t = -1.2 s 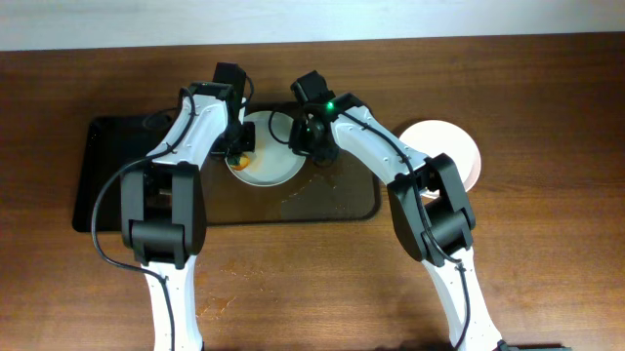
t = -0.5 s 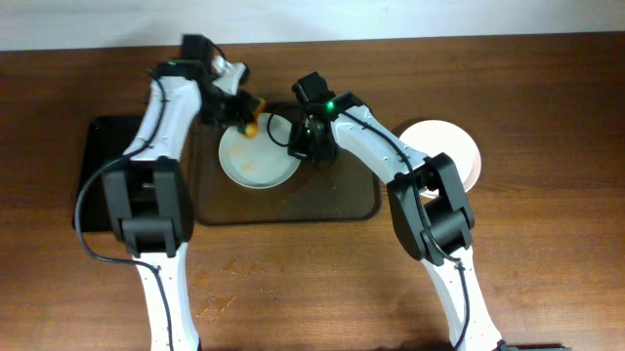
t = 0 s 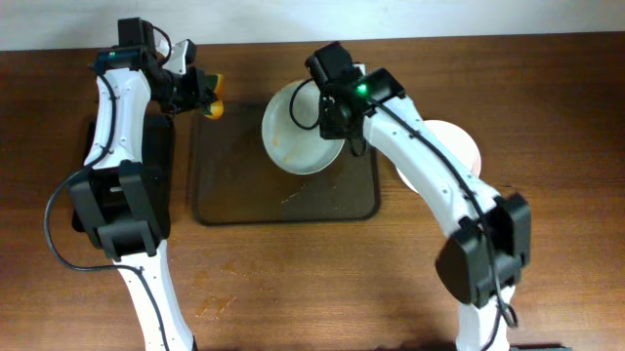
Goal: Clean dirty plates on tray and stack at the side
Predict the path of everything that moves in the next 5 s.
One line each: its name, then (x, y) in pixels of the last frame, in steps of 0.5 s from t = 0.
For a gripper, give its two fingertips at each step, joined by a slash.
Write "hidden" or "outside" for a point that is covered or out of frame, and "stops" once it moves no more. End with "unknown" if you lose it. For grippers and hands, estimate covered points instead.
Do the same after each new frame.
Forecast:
white plate: (304, 127) (320, 117) (347, 113) (400, 132) (423, 148) (436, 157) stops
green and orange sponge: (213, 97) (219, 102) (224, 104) (207, 115) (168, 142) (145, 165) (146, 175) stops
robot's left gripper: (215, 96)/(215, 96) (228, 102)/(228, 102) (226, 102)/(226, 102) (223, 103)/(223, 103) (184, 113)/(184, 113) (127, 175)/(158, 165) (103, 89)/(153, 74) stops
robot's right gripper: (345, 124)/(345, 124) (344, 110)/(344, 110) (349, 119)/(349, 119) (475, 157)/(475, 157) (443, 136)/(475, 152) (397, 112)/(434, 123) (420, 88)/(472, 100) (471, 116)/(537, 128) (491, 87)/(559, 100) (482, 168)/(537, 179) (462, 200)/(510, 207)

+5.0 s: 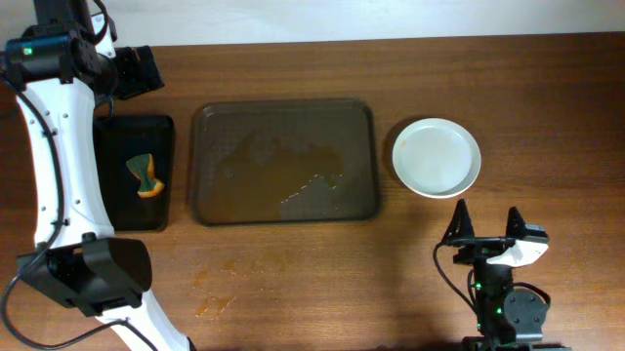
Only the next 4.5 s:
robot's left gripper: (107, 89)/(157, 74) (107, 89)/(157, 74) (101, 94)/(152, 80) (100, 127)/(156, 120) (120, 209)/(177, 202) (134, 225)/(189, 222) stops

